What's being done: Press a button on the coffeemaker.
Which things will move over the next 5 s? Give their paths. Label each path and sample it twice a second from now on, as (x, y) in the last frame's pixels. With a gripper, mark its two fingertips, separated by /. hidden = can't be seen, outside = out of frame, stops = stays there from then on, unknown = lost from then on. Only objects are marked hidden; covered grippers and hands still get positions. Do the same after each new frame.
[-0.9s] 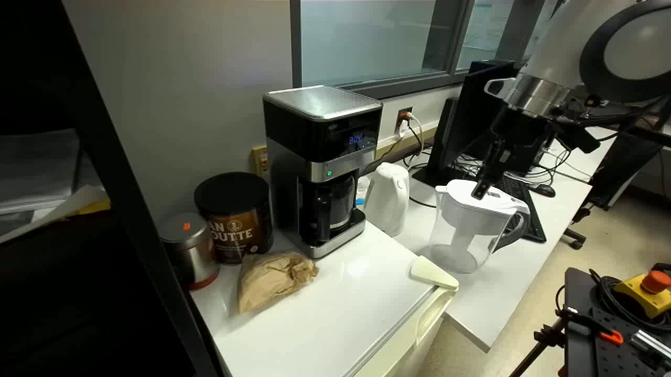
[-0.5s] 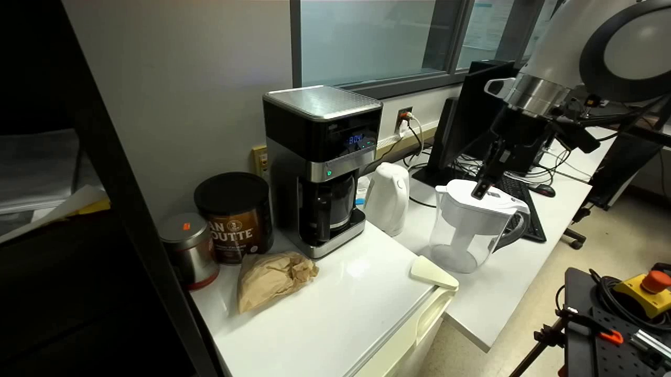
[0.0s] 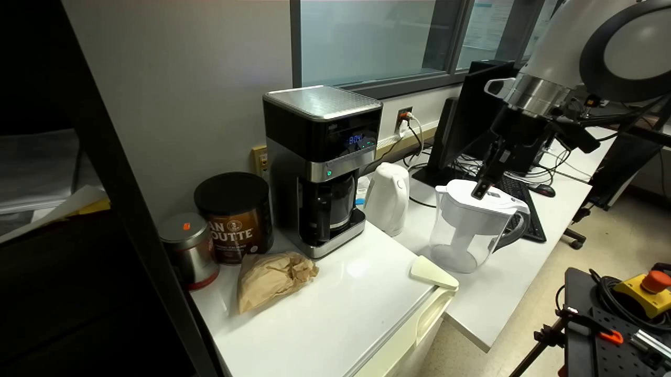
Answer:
gripper: (478, 184)/(475, 199) (478, 184)/(475, 199) (476, 184)/(473, 199) (454, 176)/(448, 195) (431, 172)/(425, 184) (419, 162)/(419, 162) (407, 156)/(406, 157) (392, 153)/(392, 153) (379, 154)/(378, 154) (371, 155)/(370, 155) (370, 156)/(369, 156)

